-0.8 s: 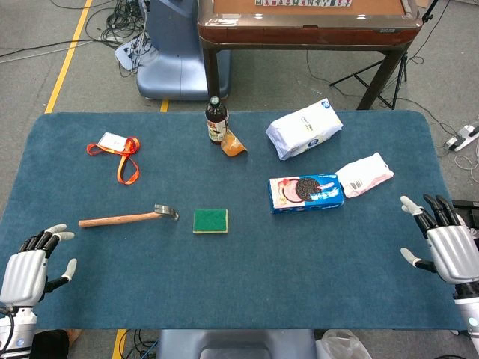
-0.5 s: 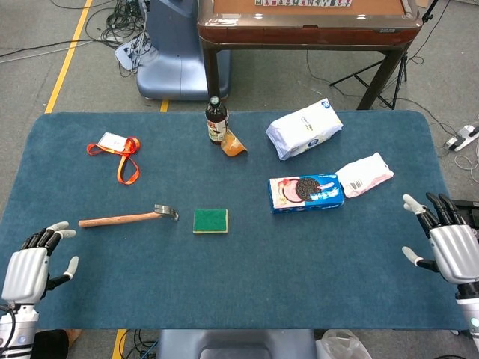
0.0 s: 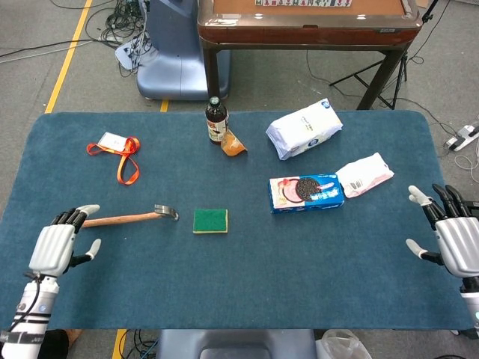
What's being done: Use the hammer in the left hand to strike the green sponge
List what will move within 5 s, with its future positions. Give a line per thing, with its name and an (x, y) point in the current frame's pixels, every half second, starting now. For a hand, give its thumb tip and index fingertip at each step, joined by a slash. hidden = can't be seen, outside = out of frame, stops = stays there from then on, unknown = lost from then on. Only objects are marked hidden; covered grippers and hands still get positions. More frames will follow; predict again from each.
claw hammer with wooden handle: (130, 217) (130, 217) (130, 217) (130, 217) (130, 217) (130, 217) (130, 217) (129, 215) (130, 210) (144, 205) (163, 205)
left hand: (99, 240)/(99, 208) (129, 226)/(135, 197) (134, 226)/(139, 202) (138, 226)/(143, 206) (142, 225)/(145, 208) (144, 224)/(146, 210) (144, 221)/(146, 210) (146, 217)/(144, 207) (152, 211)/(150, 201) (167, 210)/(168, 200) (184, 213)/(187, 203)
right hand: (407, 240)/(410, 197) (409, 242)/(412, 199) (411, 243)/(414, 200) (412, 244)/(415, 201) (413, 244)/(416, 201) (414, 245)/(417, 202) (415, 245)/(418, 203) (414, 245)/(418, 203) (412, 245)/(416, 202) (414, 245)/(417, 203) (417, 247)/(421, 205)

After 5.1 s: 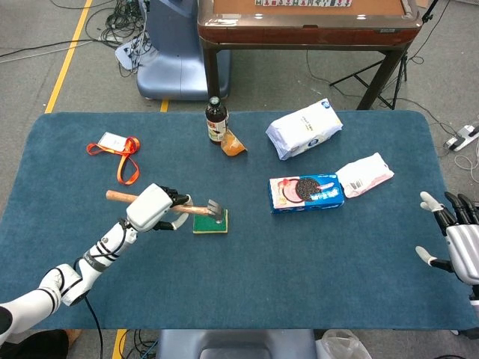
claw hammer with wooden handle: (166, 205) (161, 204) (159, 207) (157, 207) (155, 203) (157, 209) (153, 203) (157, 212) (139, 203) (131, 205) (138, 215)
left hand: (187, 214)/(190, 203) (183, 214)/(186, 203) (181, 216)/(185, 205) (179, 216)/(183, 205) (178, 211)/(181, 201) (179, 218)/(183, 207) (175, 210)/(178, 200) (179, 220)/(183, 209) (162, 209)/(165, 198) (153, 207)/(155, 198) (149, 208)/(150, 176)

